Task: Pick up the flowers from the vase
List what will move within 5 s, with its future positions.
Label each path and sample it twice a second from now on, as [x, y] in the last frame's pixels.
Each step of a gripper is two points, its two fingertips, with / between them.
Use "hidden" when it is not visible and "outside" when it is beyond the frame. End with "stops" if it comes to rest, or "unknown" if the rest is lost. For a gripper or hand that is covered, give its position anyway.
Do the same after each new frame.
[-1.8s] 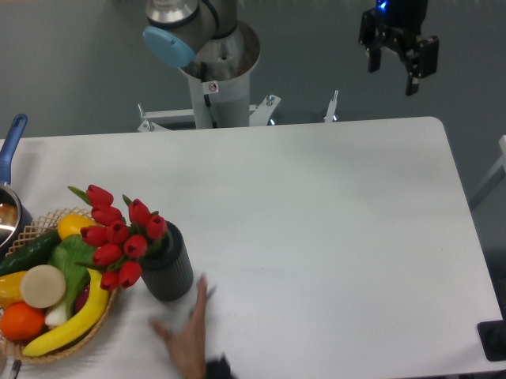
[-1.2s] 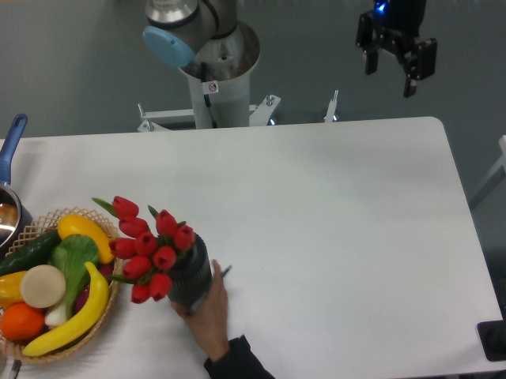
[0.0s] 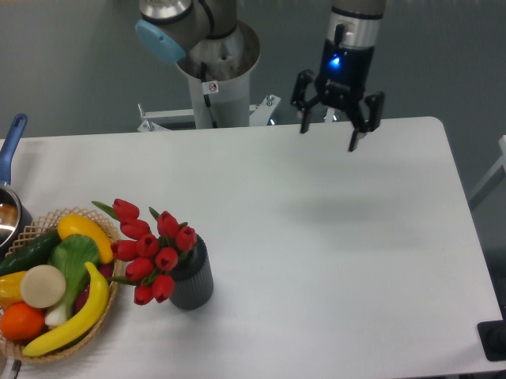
gripper: [350, 148]/[306, 132] [304, 167]/[262, 145] [256, 180]/[217, 152] [226, 212]/[193, 180] [220, 233]/[187, 198] [218, 246]/[182, 210] [204, 258]/[171, 221] [190, 261]/[160, 223] [183, 266]/[154, 226] [181, 267]/[153, 228] [175, 268]/[152, 235]

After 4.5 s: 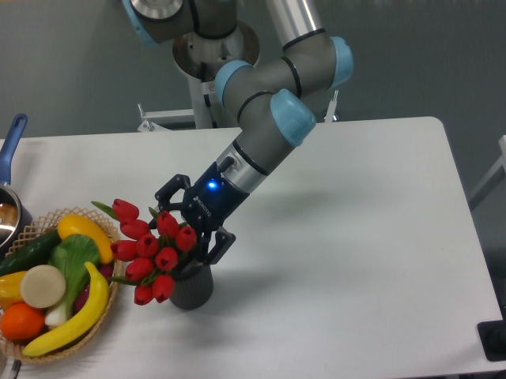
red tulip bouquet: [153, 253] [151, 253] [147, 254] [147, 249] [146, 243] [145, 231] [142, 220] [138, 192] [227, 177] [310, 172] [372, 166]
gripper: [181, 267]/[153, 228] [175, 268]/[152, 235] [169, 265]/[154, 244] [170, 264]/[157, 245] [166, 255]/[152, 236] [167, 244]/[151, 225] [165, 237]/[145, 217] [161, 217]/[136, 195] [246, 201]/[216, 183] [332, 196]/[300, 182] [384, 188]/[352, 177]

